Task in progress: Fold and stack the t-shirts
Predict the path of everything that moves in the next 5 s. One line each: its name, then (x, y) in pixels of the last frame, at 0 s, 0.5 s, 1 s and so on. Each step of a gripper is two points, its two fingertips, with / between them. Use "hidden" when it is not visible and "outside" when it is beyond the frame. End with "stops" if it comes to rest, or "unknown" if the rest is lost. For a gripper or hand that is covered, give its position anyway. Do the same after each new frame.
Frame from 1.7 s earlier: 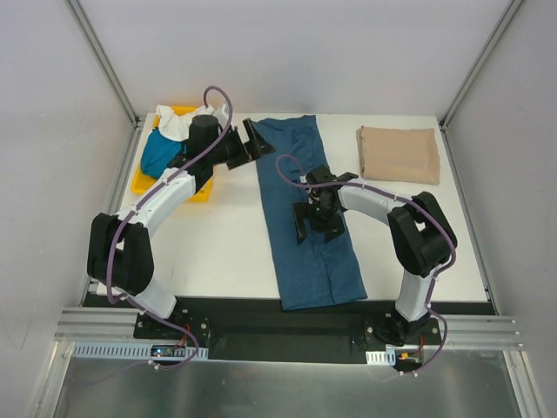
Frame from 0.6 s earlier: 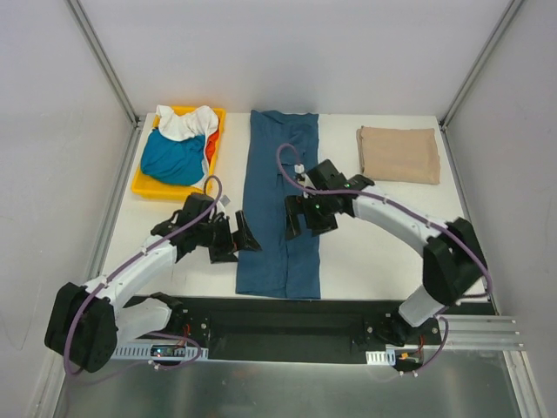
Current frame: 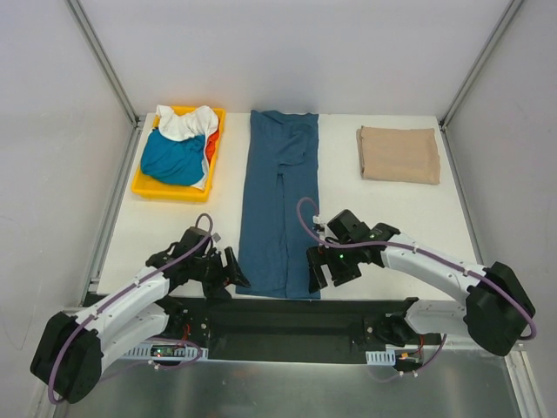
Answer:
dark blue t-shirt: (281, 206) (281, 206) (281, 206) (281, 206) (283, 219) (282, 201) (284, 187) (284, 184) stops
robot's left gripper: (232, 295)/(249, 284) (237, 286)/(241, 283) (242, 282)/(242, 282) (249, 274)/(250, 273) (250, 290)/(250, 290) (255, 253)/(255, 253) (251, 203)/(251, 203) (250, 186)/(251, 186) (252, 181)/(253, 181) (245, 184)/(255, 180) (232, 192)/(256, 181)
robot's right gripper: (310, 291)/(334, 284) (310, 297)/(329, 292) (315, 299)/(317, 298) (308, 286)/(308, 286) (321, 305)/(321, 305) (322, 253)/(322, 253) (319, 205)/(319, 205) (318, 191)/(318, 191) (318, 188)/(318, 188) (311, 186)/(318, 187) (309, 188)/(334, 189)

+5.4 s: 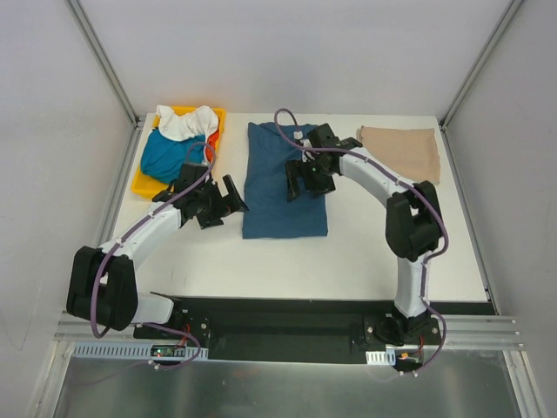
dark blue t-shirt: (285, 181) (285, 181) (285, 181) (285, 181) (285, 181) (285, 181) (285, 181) (287, 192) (288, 211) (288, 228) (284, 235)
robot's left gripper: (224, 221)/(248, 208) (224, 224)/(248, 211) (226, 225)/(249, 212) (234, 232)/(253, 221) (245, 234)/(252, 230) (250, 234)/(251, 234) (250, 235)/(251, 234) (249, 237)/(250, 237) (246, 257)/(247, 256) (234, 250)/(234, 249) (228, 231)/(229, 230)
robot's right gripper: (290, 201)/(314, 197) (288, 171)/(311, 169) (322, 162)/(351, 158) (333, 206)/(360, 208) (327, 219)/(352, 223) (323, 225)/(339, 230) (321, 230)/(329, 234) (322, 234)/(322, 235) (325, 264)/(325, 264) (330, 268)/(330, 268) (328, 250)/(329, 251)

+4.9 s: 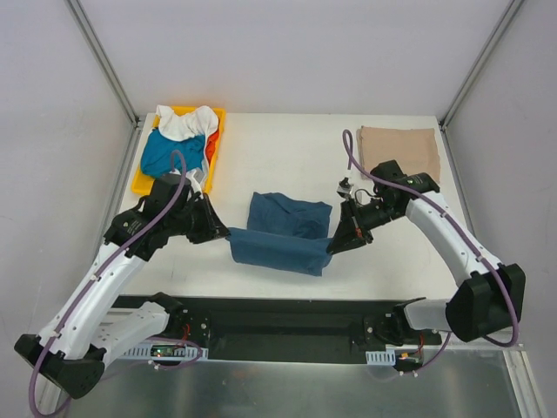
dark blue t-shirt: (284, 235) (284, 233) (287, 224) (287, 219) (287, 219) (288, 222) (291, 233) (292, 243) stops
robot's left gripper: (228, 231)/(229, 231) (235, 203)/(236, 203) (245, 182)/(245, 182) (241, 179)/(260, 170) (249, 188)/(272, 176) (264, 211)/(287, 200) (264, 224)/(285, 213) (259, 242)/(281, 233) (266, 218)/(289, 211) (264, 222)/(287, 214) (253, 215)/(277, 208)
robot's right gripper: (329, 252)/(329, 252) (329, 224)/(330, 224) (329, 200)/(329, 200) (319, 180)/(333, 190) (311, 186)/(333, 195) (296, 190)/(317, 198) (297, 194)/(318, 203) (305, 216)/(330, 219) (320, 235)/(347, 237) (316, 243)/(341, 247) (317, 246)/(329, 249)

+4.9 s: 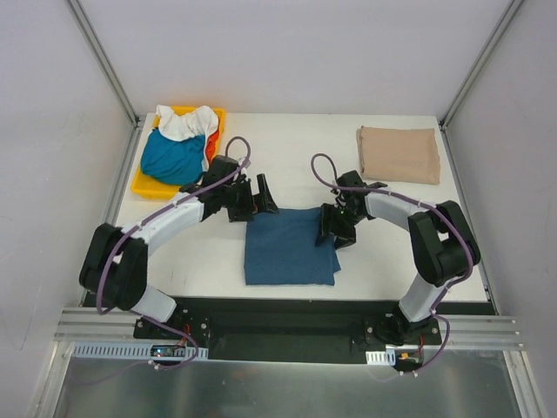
dark blue t-shirt: (292, 246) (289, 240) (309, 207) (340, 170) (366, 150) (375, 140) (385, 131) (391, 133) (395, 140) (399, 145) (400, 146)
robot's left gripper: (255, 218)/(279, 211) (234, 218)/(260, 210) (209, 211)/(236, 200) (203, 210)/(230, 198) (197, 203)/(226, 191) (193, 200)/(222, 188) (192, 200)/(221, 188) (194, 202)/(223, 190) (196, 200)/(226, 188) (200, 197)/(228, 185) (202, 196)/(231, 184)
robot's right gripper: (316, 245)/(332, 249) (315, 245)/(315, 245) (336, 192)/(337, 192) (366, 150)/(367, 150) (386, 129)/(387, 129) (392, 119)/(393, 119) (402, 105)/(402, 104) (411, 111)/(413, 111) (416, 125)/(418, 125) (416, 134)/(424, 133) (409, 138)/(437, 138)

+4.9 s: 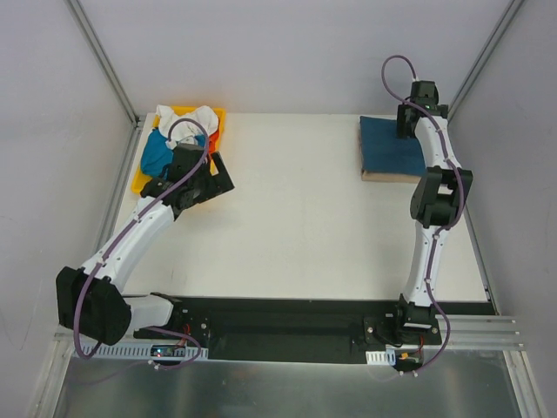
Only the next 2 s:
robot's left gripper: (202, 196)/(231, 184) (196, 202)/(224, 190) (201, 217)/(228, 204) (203, 239)/(229, 226) unknown
robot's right gripper: (409, 137)/(437, 138) (408, 135)/(439, 141) (385, 195)/(415, 203) (372, 219)/(399, 228) unknown

